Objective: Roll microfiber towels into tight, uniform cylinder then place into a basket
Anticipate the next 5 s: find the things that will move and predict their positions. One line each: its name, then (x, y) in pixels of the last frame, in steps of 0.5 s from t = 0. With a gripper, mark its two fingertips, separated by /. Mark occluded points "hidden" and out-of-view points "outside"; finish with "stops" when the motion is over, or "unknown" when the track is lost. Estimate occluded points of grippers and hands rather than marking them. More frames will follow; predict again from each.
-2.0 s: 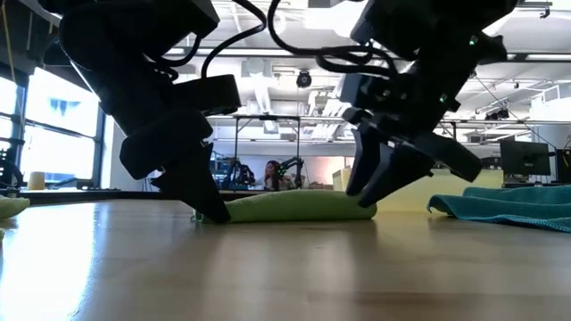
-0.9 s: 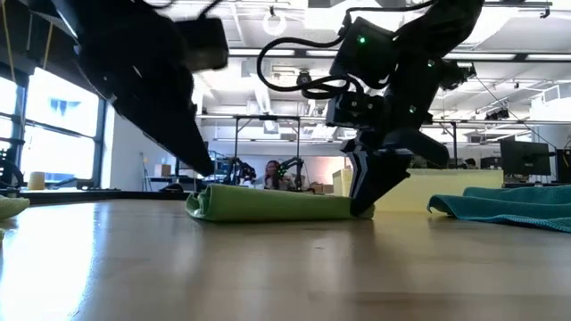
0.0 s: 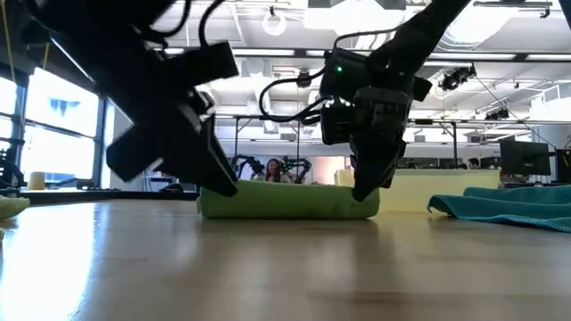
green microfiber towel: (288, 201) (288, 202) (292, 205) (299, 207) (297, 210) (298, 210) (293, 210) (282, 213) (285, 206) (295, 203) (299, 202)
robot's left gripper: (239, 179)/(239, 190) (251, 184)/(252, 196) (231, 217)/(232, 219) (220, 237)/(220, 237) (218, 235)/(218, 235) (225, 232)/(225, 232) (226, 231)/(226, 231) (225, 225)/(226, 225) (222, 189)/(223, 185) (236, 149)/(232, 142) (246, 138)/(243, 137)
robot's right gripper: (358, 201)/(358, 201) (356, 203)/(356, 203) (357, 200)/(356, 203) (391, 150)/(372, 155) (375, 198)/(363, 192) (384, 191)/(374, 186) (379, 201)/(359, 193) (372, 228)/(356, 219) (365, 225)/(364, 225) (371, 210)/(371, 212) (367, 210)/(367, 211)

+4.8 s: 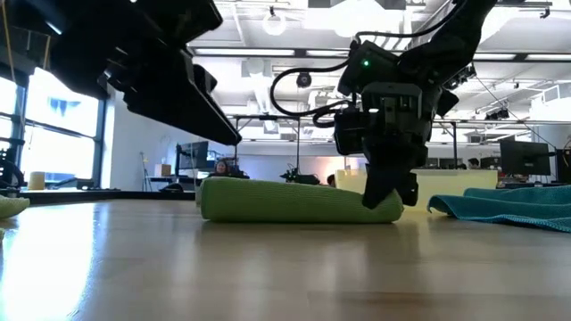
green microfiber towel: (298, 202) (300, 202) (302, 202) (305, 202) (311, 203) (317, 201) (319, 198) (314, 202) (309, 208) (306, 209) (310, 204)
robot's left gripper: (245, 138)/(242, 138) (242, 169)/(235, 172) (244, 179)/(241, 194) (250, 184)/(246, 200) (249, 211)/(246, 222) (235, 231)/(239, 226) (234, 231)/(237, 228) (236, 230)/(239, 227) (239, 229)/(242, 225) (232, 197)/(234, 187) (237, 157)/(226, 160)
robot's right gripper: (368, 210)/(368, 211) (366, 210)/(366, 211) (365, 209)/(366, 210) (365, 209)/(366, 210) (366, 209)/(366, 210) (368, 165)/(357, 175) (387, 175)/(367, 170) (388, 175)/(371, 170) (401, 218)/(383, 211) (399, 222)/(396, 221) (397, 213)/(396, 214)

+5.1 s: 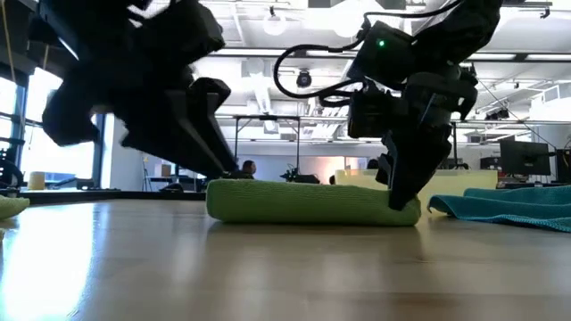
green microfiber towel: (310, 203) (311, 205) (309, 203) (307, 201) (304, 206) (299, 208) (298, 203) (305, 200) (309, 202) (310, 206) (305, 206)
robot's left gripper: (241, 166)/(231, 172) (249, 201)/(245, 212) (230, 226)/(231, 223) (232, 222)/(234, 219) (236, 219)/(239, 216) (235, 217)/(238, 212) (218, 183)/(215, 176) (257, 119)/(253, 117) (265, 189)/(254, 202) (250, 221)/(251, 219) (248, 224)/(255, 212)
robot's right gripper: (395, 211)/(394, 212) (387, 210)/(386, 211) (382, 180)/(371, 188) (388, 176)/(367, 170) (382, 209)/(366, 202) (381, 233)/(368, 225) (381, 237)/(380, 237) (385, 219)/(385, 220) (382, 217)/(382, 218) (383, 182)/(374, 194) (373, 176)/(356, 168)

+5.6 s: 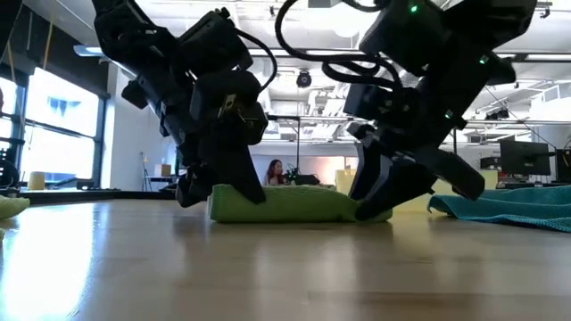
green microfiber towel: (298, 205) (307, 201) (316, 201) (321, 204) (320, 202) (319, 202) (317, 205) (317, 205) (323, 200) (344, 183) (390, 136)
robot's left gripper: (249, 219)/(257, 206) (243, 166)/(240, 155) (278, 166)/(272, 169) (262, 210)/(259, 218) (257, 217)/(259, 219) (258, 219)/(262, 218) (258, 219)/(263, 218) (258, 219)/(263, 218) (253, 196)/(256, 192) (243, 142)/(244, 131) (246, 135)/(248, 125)
robot's right gripper: (365, 226)/(355, 216) (372, 232)/(372, 232) (383, 215)/(383, 216) (381, 208)/(378, 214) (366, 149)/(352, 149) (341, 183)/(329, 177) (334, 200)/(318, 190) (329, 218)/(318, 209) (335, 231)/(334, 230) (349, 178)/(349, 178) (382, 135)/(382, 135)

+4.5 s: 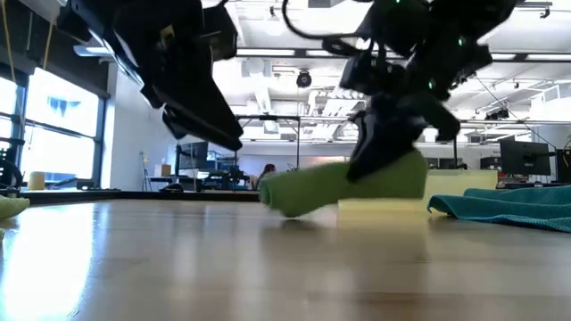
green microfiber towel: (344, 183) (390, 136) (398, 170) (401, 188) (403, 196) stops
teal microfiber towel: (517, 208) (517, 208) (517, 208) (517, 208) (517, 208) (517, 208) (513, 210) (504, 215) (497, 218) (492, 220) (481, 224)
robot's right gripper: (349, 178)/(349, 178) (382, 135)/(382, 135) (390, 177)/(390, 177) (398, 183)/(397, 182) (402, 155)/(399, 154) (470, 174)/(472, 178) (489, 214)/(491, 212) (393, 188)/(387, 195) (457, 165)/(452, 165) (497, 224)/(495, 222) (405, 199)/(401, 202)

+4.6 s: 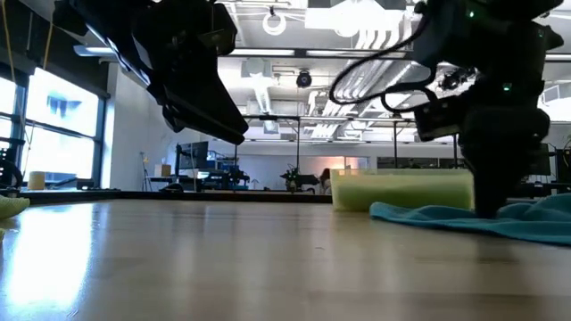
teal microfiber towel: (492, 220) (479, 225) (466, 229) (382, 229) (323, 228) (320, 228) (319, 227) (317, 225) (316, 226) (310, 229) (302, 231)
robot's left gripper: (246, 136)/(250, 127) (246, 137)/(249, 127) (246, 136)/(249, 127) (246, 136)/(250, 126) (227, 128)/(219, 115) (239, 163)/(238, 156) (232, 212)/(235, 215) (242, 189)/(242, 187) (219, 229)/(218, 228) (197, 250)/(189, 249) (195, 213)/(182, 210)
robot's right gripper: (484, 229)/(483, 228) (406, 191)/(401, 195) (495, 211)/(488, 211) (366, 228)/(363, 227) (348, 164)/(343, 165) (446, 217)/(434, 216) (463, 226)/(448, 230) (425, 160)/(412, 168) (403, 208)/(400, 207) (403, 224)/(400, 220) (408, 184)/(403, 186)

